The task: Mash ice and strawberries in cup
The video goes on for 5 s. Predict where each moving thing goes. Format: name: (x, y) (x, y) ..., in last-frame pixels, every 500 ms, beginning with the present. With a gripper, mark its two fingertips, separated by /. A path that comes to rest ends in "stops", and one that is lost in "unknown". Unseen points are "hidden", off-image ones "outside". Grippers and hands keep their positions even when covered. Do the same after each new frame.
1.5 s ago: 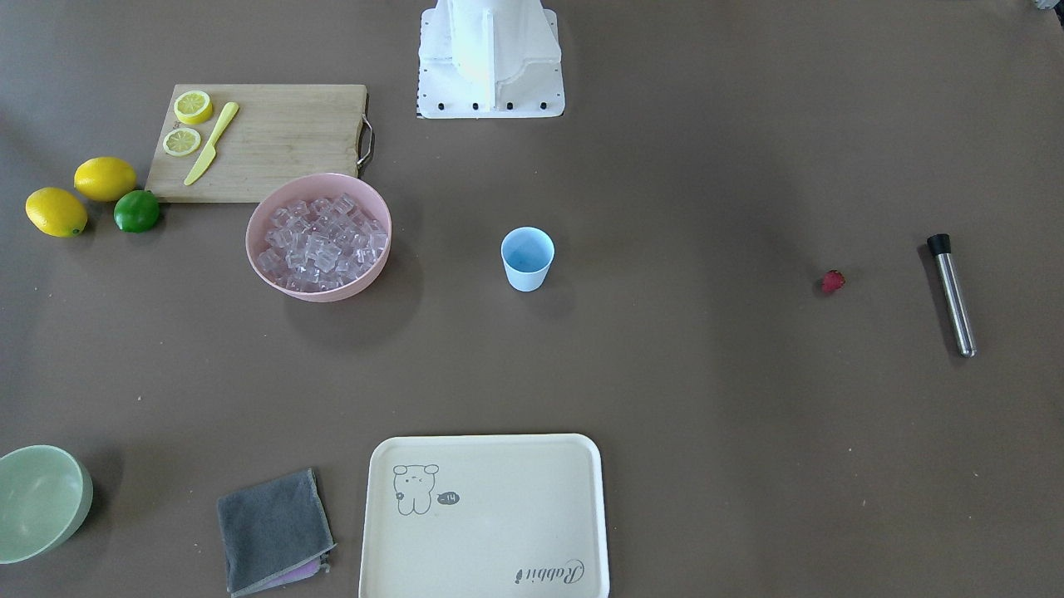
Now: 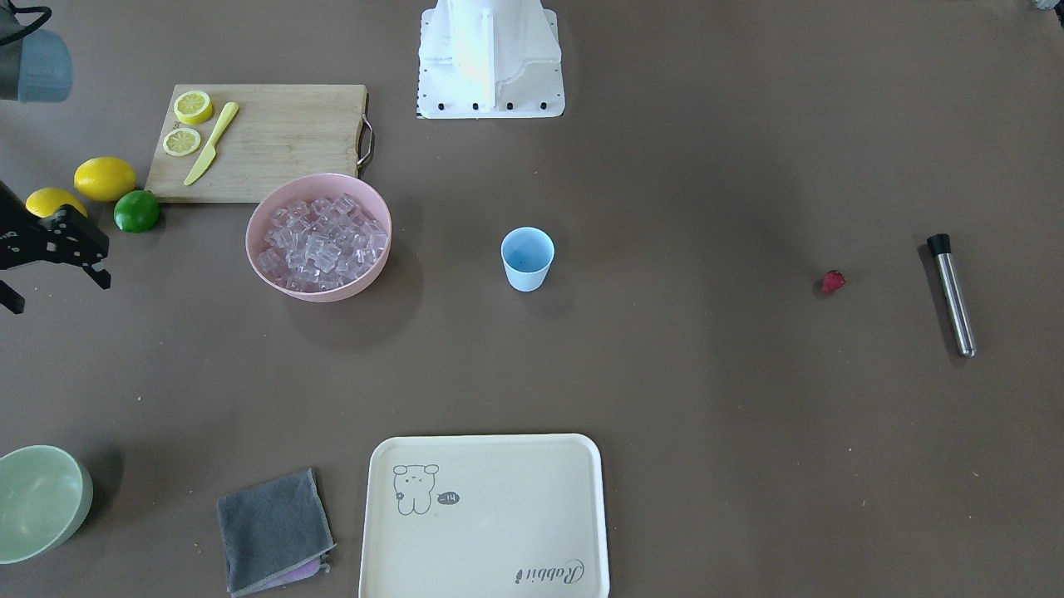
robot's right gripper: (101, 283)/(22, 305) (262, 273)/(187, 283) (330, 252)/(263, 254) (340, 253)/(281, 252) (333, 256)/(294, 257) (339, 258)/(300, 260) (336, 263)/(300, 265) (334, 263)/(307, 264) stops

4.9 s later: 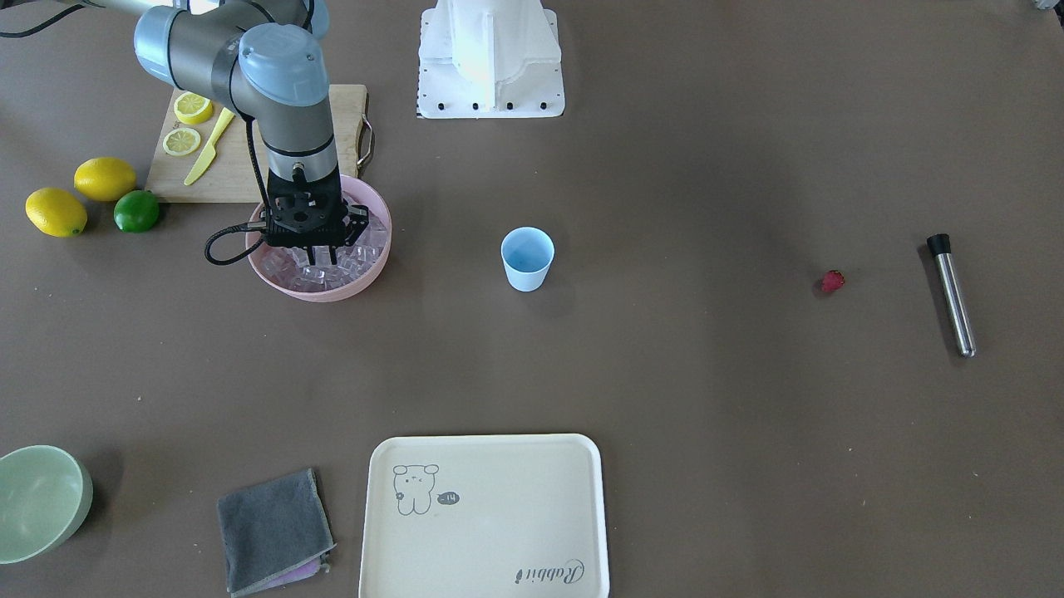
clear ice cube: (321, 257) (341, 254) (395, 246) (440, 244) (482, 244) (525, 244) hidden hidden hidden hidden hidden
robot's right gripper: (332, 260)/(315, 260) (334, 262)/(316, 263) (395, 250)/(376, 249) (469, 241)/(451, 239) (512, 252)/(495, 249) (532, 256)/(515, 253) (538, 257)/(518, 254) (549, 255)/(492, 249) (443, 244)/(381, 243) (355, 233)/(296, 227) (338, 230)/(283, 218)

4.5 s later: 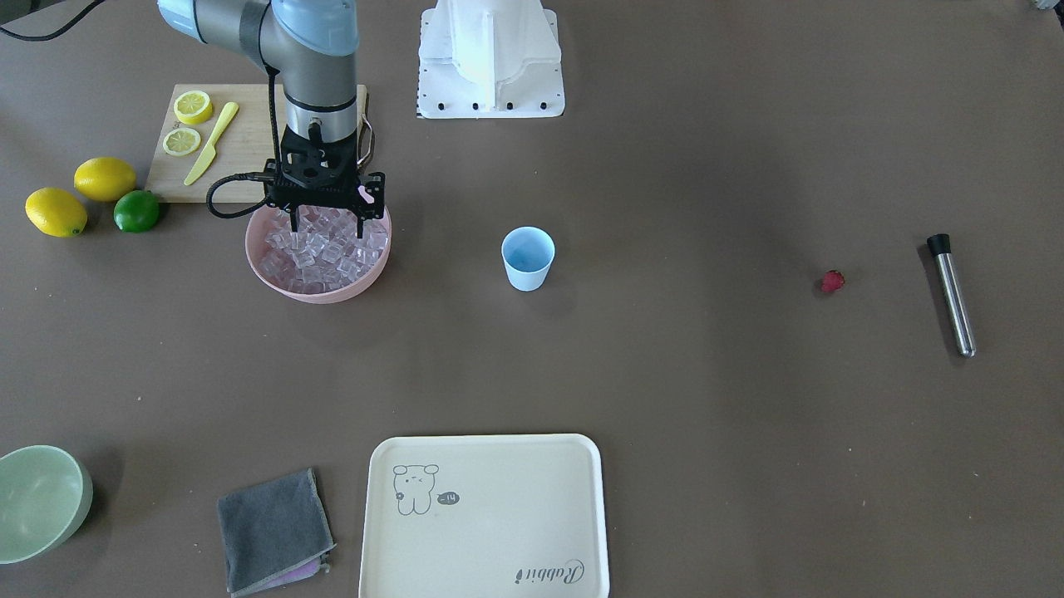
clear ice cube: (321, 243) (321, 243) (321, 243) (321, 243) (321, 242) (322, 242) (322, 241) (369, 244) (448, 249) (521, 254) (524, 251)
robot's right gripper: (359, 234)/(299, 228) (338, 229)/(283, 218) (351, 236)/(300, 224) (346, 242)/(307, 233) (336, 244)/(301, 235) (329, 243)/(308, 238) (325, 244)/(309, 241) (359, 235)/(342, 232) (464, 247)/(448, 243) (530, 261)/(515, 258) (534, 255)/(519, 252)

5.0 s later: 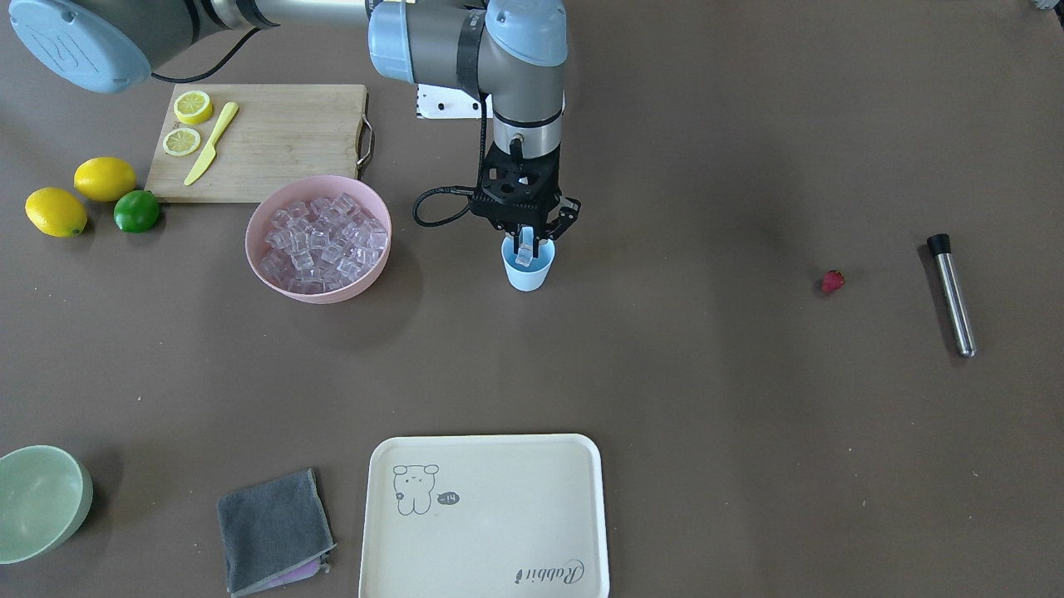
robot's right gripper: (534, 255)/(519, 252) (536, 251)/(510, 246) (518, 239)/(464, 231) (423, 218)/(366, 213) (369, 219)/(314, 210) (360, 215)/(307, 202) (337, 242)/(284, 229) (318, 266)/(268, 258) (321, 264)/(273, 260) (329, 257)/(283, 254) (320, 258)/(284, 255)

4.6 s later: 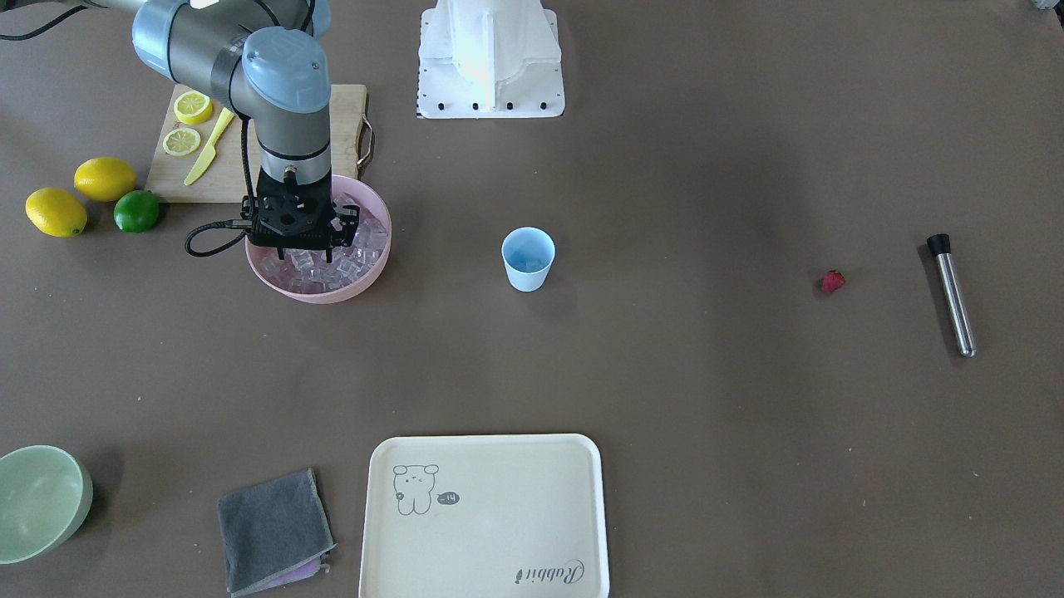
clear ice cube: (301, 261) (300, 261) (306, 259) (329, 254) (351, 250) (393, 248) (452, 248) (511, 249) (525, 254) stops
robot's right gripper: (327, 257)/(283, 254) (318, 258)/(285, 256) (313, 258)/(285, 256) (311, 258)/(292, 256) (341, 254)/(321, 253) (457, 236)/(438, 233) (535, 238)/(516, 234) (537, 250)/(520, 246) (540, 246)/(516, 240) (524, 228)/(463, 217) (369, 248)/(298, 243)

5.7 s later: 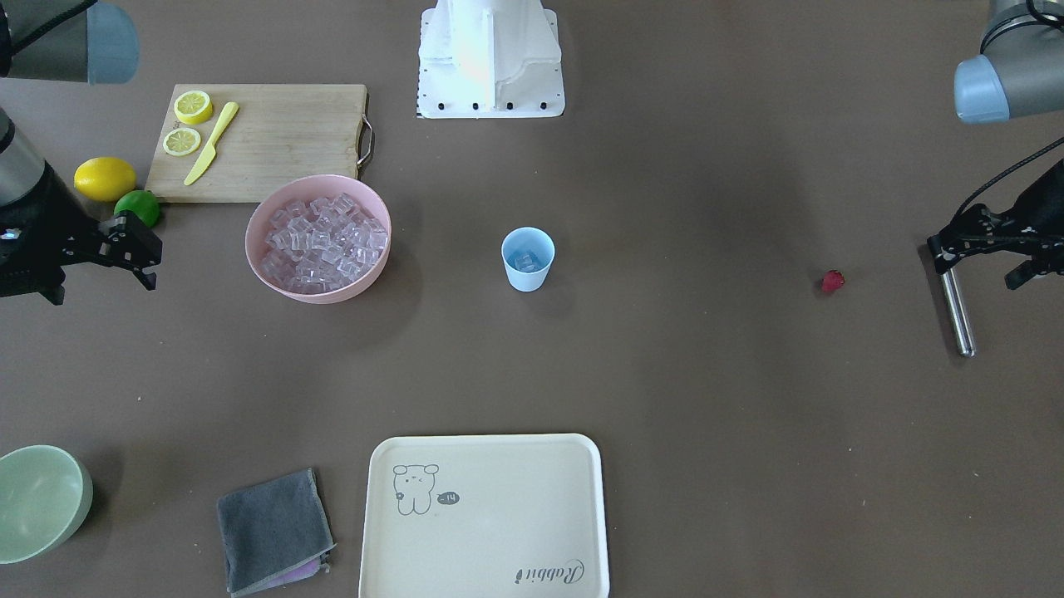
red strawberry: (833, 281) (833, 281) (833, 281) (833, 281) (833, 281) (833, 281) (833, 281) (835, 281) (809, 278) (751, 274) (694, 269)
robot's left gripper: (1008, 286)/(942, 271) (983, 260)/(924, 248) (967, 265)/(909, 259) (935, 273)/(878, 270) (898, 274)/(843, 269) (878, 289)/(826, 283) (865, 291)/(812, 285) (847, 290)/(816, 286) (838, 283)/(820, 281) (804, 289)/(784, 287) (708, 280)/(686, 280)
robot's right gripper: (147, 282)/(62, 296) (45, 281)/outside outside outside outside outside outside outside stops

